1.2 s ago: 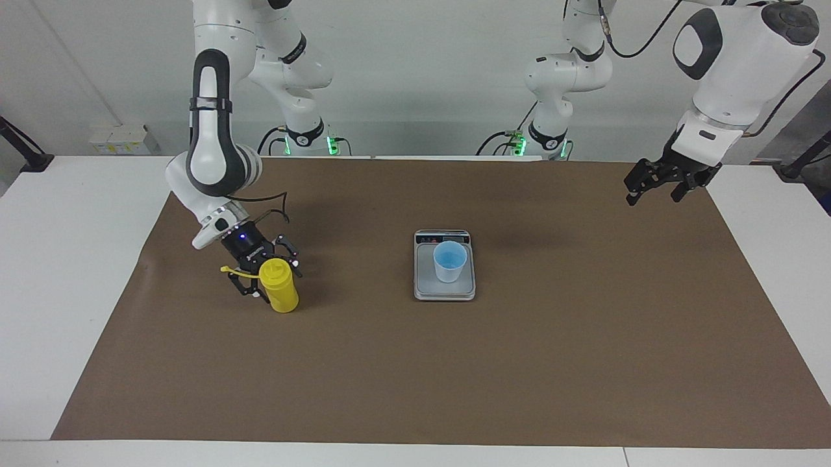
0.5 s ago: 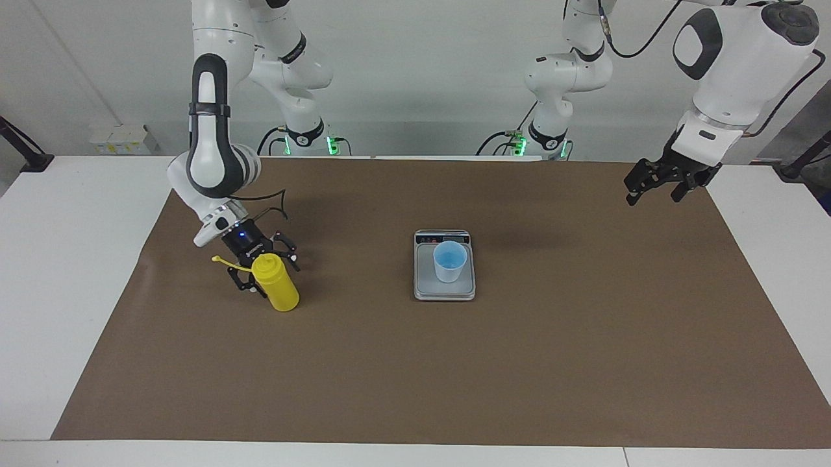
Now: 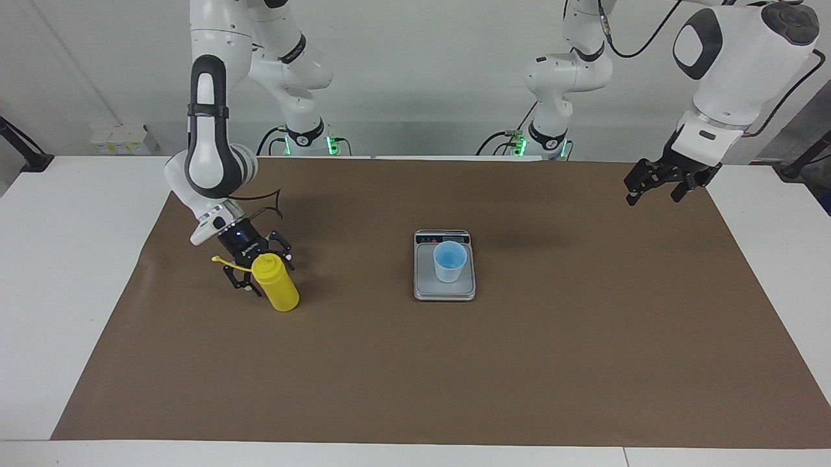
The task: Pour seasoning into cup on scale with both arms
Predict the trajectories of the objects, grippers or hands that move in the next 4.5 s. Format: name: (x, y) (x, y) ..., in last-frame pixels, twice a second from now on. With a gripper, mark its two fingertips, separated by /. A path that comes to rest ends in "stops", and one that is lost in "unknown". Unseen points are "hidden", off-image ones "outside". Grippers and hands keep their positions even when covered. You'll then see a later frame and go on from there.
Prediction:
robot's right gripper: (261, 294)/(291, 270) (241, 290)/(270, 267) (214, 285)/(246, 263) (193, 285)/(227, 261) (183, 279)/(220, 255) (187, 260)/(230, 241) (198, 243)/(243, 230) (197, 220)/(243, 218) (192, 191)/(239, 196) (197, 180)/(242, 187)

